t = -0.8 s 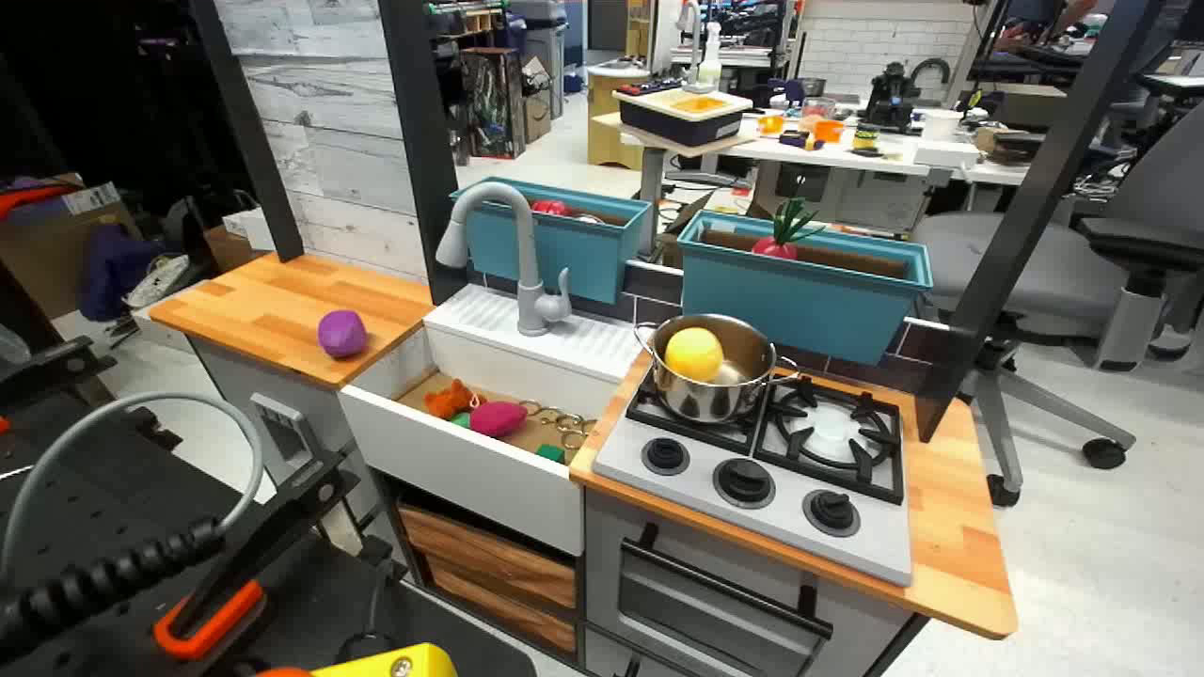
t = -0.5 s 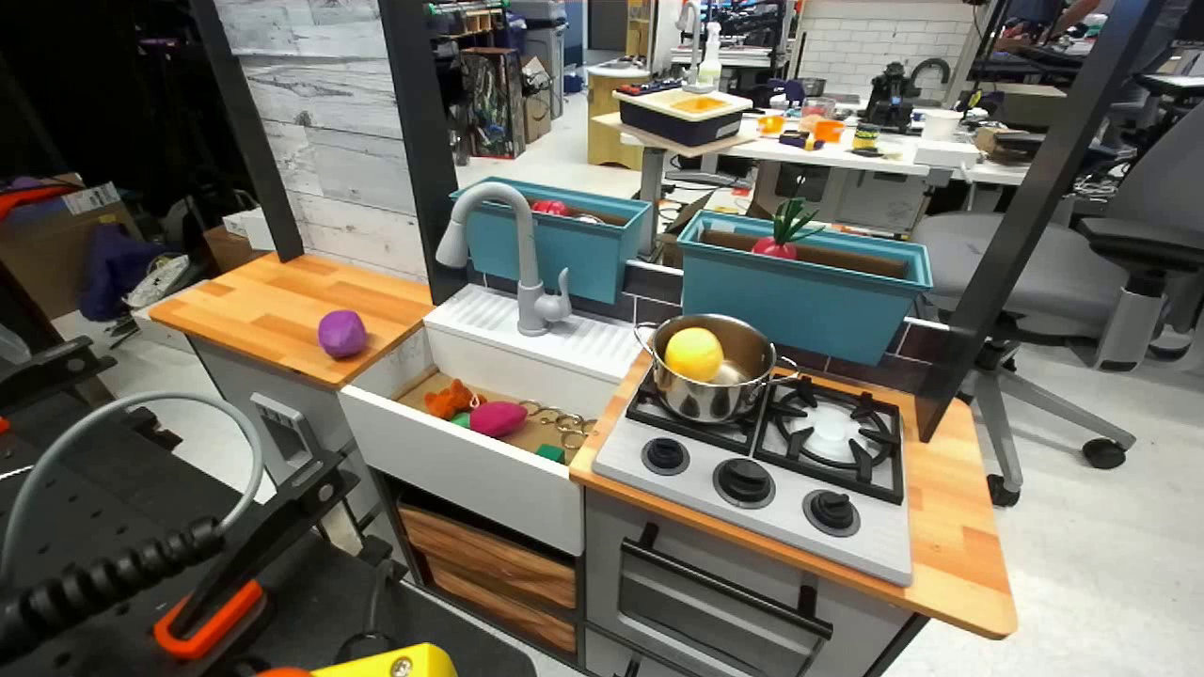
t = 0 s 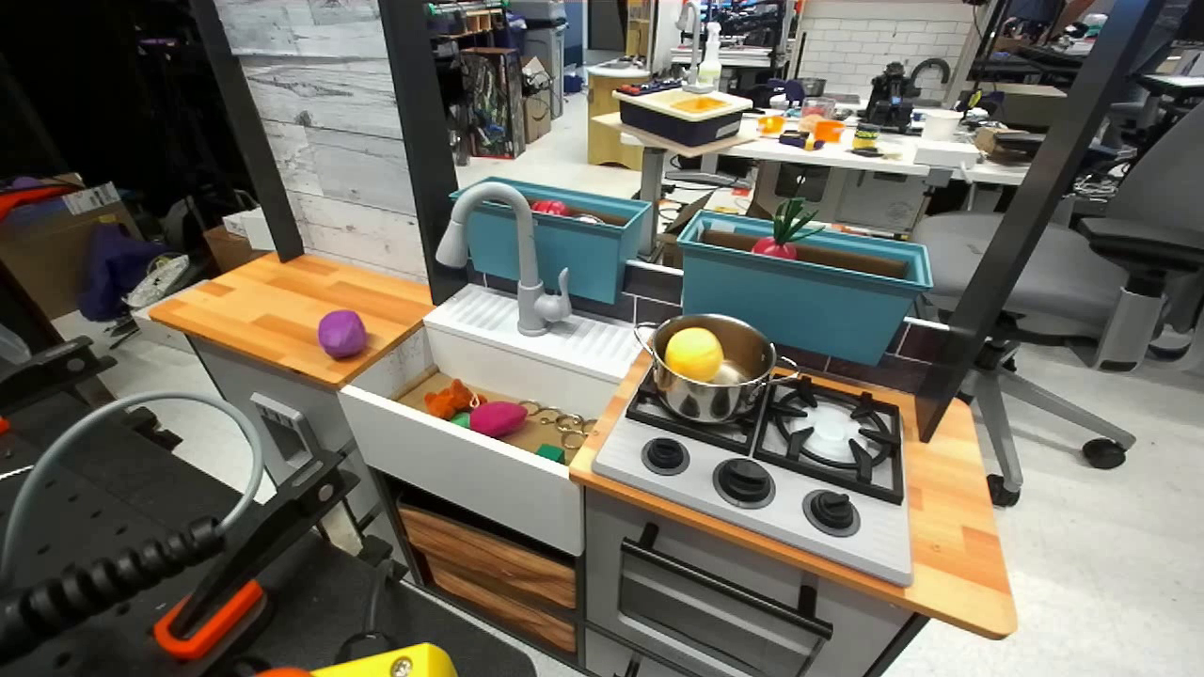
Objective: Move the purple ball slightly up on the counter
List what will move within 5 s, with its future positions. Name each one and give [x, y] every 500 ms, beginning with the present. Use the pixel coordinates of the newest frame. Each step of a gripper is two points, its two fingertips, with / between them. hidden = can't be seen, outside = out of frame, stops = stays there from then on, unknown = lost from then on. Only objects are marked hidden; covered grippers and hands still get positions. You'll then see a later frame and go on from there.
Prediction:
purple ball: [342, 335] [342, 335] [342, 335] [342, 335] [342, 335] [342, 335] [342, 335] [341, 335] [338, 333] [326, 317] [345, 278]
gripper: outside outside outside [262, 58]/[196, 80] [311, 188]/[254, 190] [321, 287]/[269, 284] [333, 324]/[284, 317] [353, 343]/[306, 337] [364, 341]/[322, 337] [338, 328]/[319, 327] [365, 272]/[352, 271]

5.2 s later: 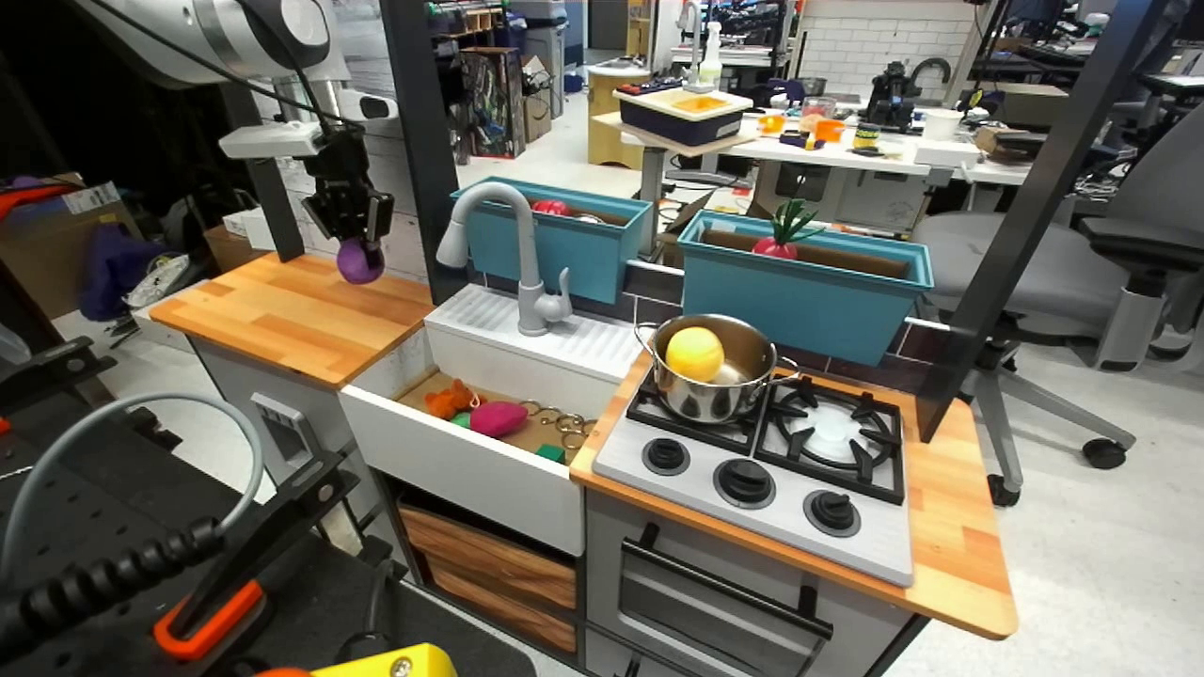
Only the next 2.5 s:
purple ball: [359, 259] [366, 291] [377, 313] stops
gripper: [373, 268]/[361, 267] [378, 297]/[366, 296] [390, 316]/[377, 317] [403, 315]/[366, 319] [397, 294]/[349, 300] [354, 258]/[301, 264]

